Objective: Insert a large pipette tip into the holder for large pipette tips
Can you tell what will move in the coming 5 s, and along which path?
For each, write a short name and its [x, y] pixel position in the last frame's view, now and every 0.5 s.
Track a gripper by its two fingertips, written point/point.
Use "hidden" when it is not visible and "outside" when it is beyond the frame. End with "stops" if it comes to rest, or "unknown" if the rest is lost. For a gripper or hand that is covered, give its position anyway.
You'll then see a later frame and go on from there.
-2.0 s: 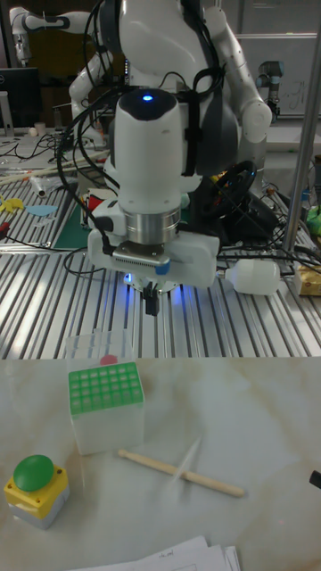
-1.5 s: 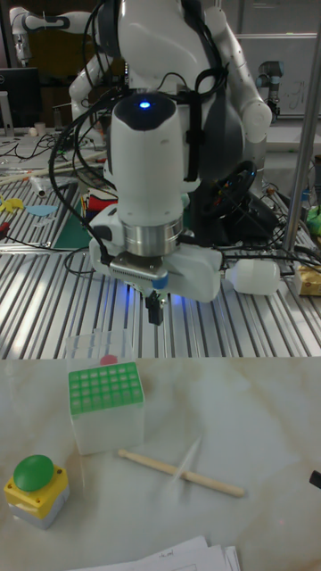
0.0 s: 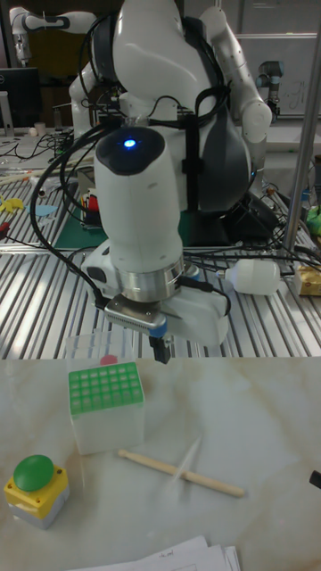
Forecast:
black two-finger gripper: [159, 360]/[164, 363] [158, 361]/[164, 363] [158, 362]/[164, 365] [159, 365]/[165, 368] [160, 368]/[165, 370] [162, 382]/[167, 385] [165, 404]/[171, 407] [167, 423]/[172, 426] [166, 439]/[171, 442] [166, 453]/[171, 456] [166, 463]/[171, 467]

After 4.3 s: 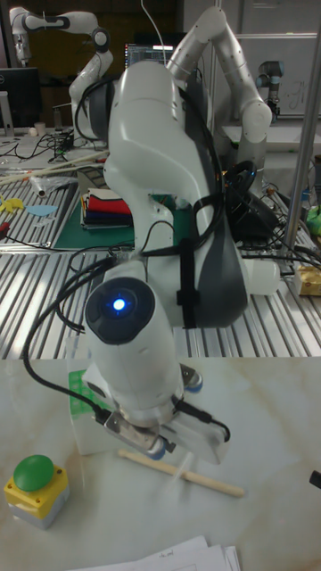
black two-finger gripper: [166, 449]/[171, 452] [166, 459]/[171, 463] [165, 470]/[170, 474] [164, 479]/[169, 483] [163, 481]/[168, 485] [162, 483]/[169, 488] [160, 484]/[171, 490] [155, 480]/[177, 494] [150, 477]/[182, 497] stops

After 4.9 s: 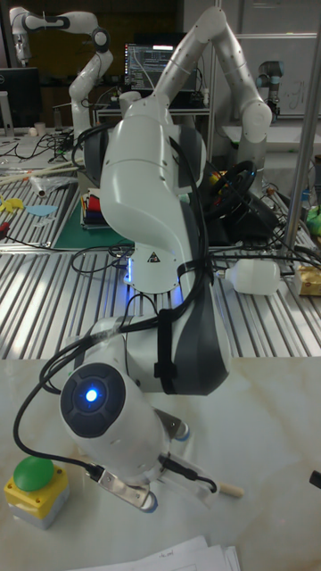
black two-finger gripper: [150, 477]/[182, 497] [151, 480]/[184, 498] [153, 482]/[186, 499] [153, 483]/[187, 499] [153, 483]/[187, 500] [153, 484]/[188, 500] [156, 485]/[185, 499] [159, 486]/[181, 497] [162, 488]/[179, 496] [164, 489]/[178, 495] [166, 490]/[176, 495]

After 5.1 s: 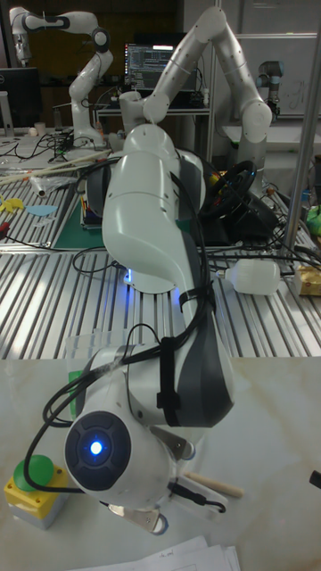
large translucent pipette tip: [186, 467] [188, 464] [190, 463] hidden hidden hidden hidden [155, 384] [148, 379] [139, 372] [130, 368]
black two-finger gripper: [166, 490]/[176, 495] [168, 487]/[178, 492] [169, 482]/[180, 487] [170, 470]/[181, 476] [168, 454]/[179, 461] [163, 437]/[173, 443] [150, 419]/[161, 425] [137, 401]/[148, 407] [128, 391]/[140, 397] [117, 382]/[129, 388] [107, 376]/[119, 382]

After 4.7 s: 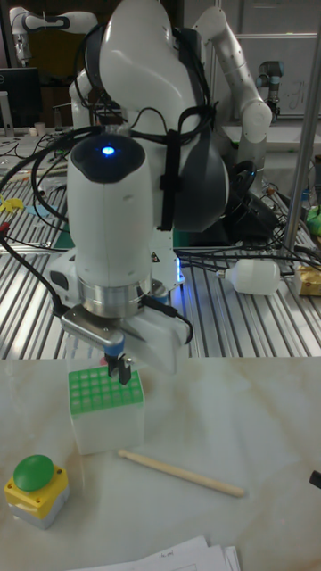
large translucent pipette tip: [135, 369] [127, 368] [118, 367] [112, 366] [109, 366] [106, 366] [102, 363] [98, 359] [92, 353] [80, 342] [79, 343]
black two-finger gripper: [112, 378]/[124, 384] [103, 375]/[115, 381] [95, 372]/[107, 378] [88, 370]/[100, 376] [84, 369]/[97, 376] [81, 369]/[94, 375] [77, 366]/[90, 372] [73, 360]/[86, 366] [67, 353]/[80, 359] [54, 337]/[67, 344] [53, 337]/[66, 343]

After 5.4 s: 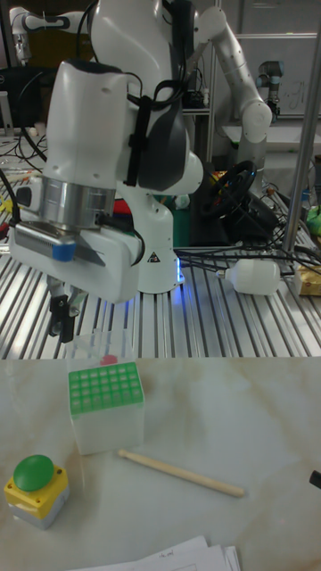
large translucent pipette tip: [78, 345] [78, 347] [77, 350] [74, 356] [78, 359] [81, 363] [82, 366] [83, 368] [83, 370] [84, 372] [84, 374]
black two-finger gripper: [52, 336]/[65, 343] [52, 337]/[65, 344] [52, 340]/[65, 346] [49, 345]/[62, 351] [54, 348]/[66, 354] [57, 352]/[70, 358] [58, 354]/[71, 360] [59, 356]/[71, 362] [59, 358]/[72, 364] [59, 360]/[72, 366] [60, 362]/[72, 368]

